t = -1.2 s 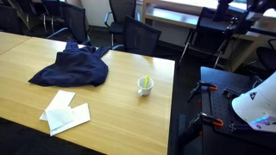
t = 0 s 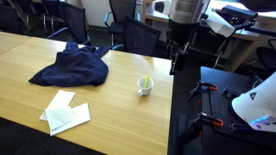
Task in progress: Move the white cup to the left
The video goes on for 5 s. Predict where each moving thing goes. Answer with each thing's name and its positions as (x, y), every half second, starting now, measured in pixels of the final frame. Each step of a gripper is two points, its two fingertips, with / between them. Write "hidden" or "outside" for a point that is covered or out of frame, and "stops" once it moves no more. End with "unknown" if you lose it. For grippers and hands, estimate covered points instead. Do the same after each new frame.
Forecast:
white cup: (145, 86) (145, 86) (145, 86) (145, 86) (145, 86) (143, 89) (135, 98) (128, 106) (124, 109) stops
gripper: (167, 58)/(171, 74) (155, 71)/(157, 85) (146, 80)/(149, 93) (143, 85)/(146, 95) (145, 92)/(146, 95) (145, 91)/(145, 92) (137, 101)/(137, 103) (127, 109)/(127, 111) (124, 110)/(124, 113) (122, 110)/(123, 115) (121, 101)/(120, 116)

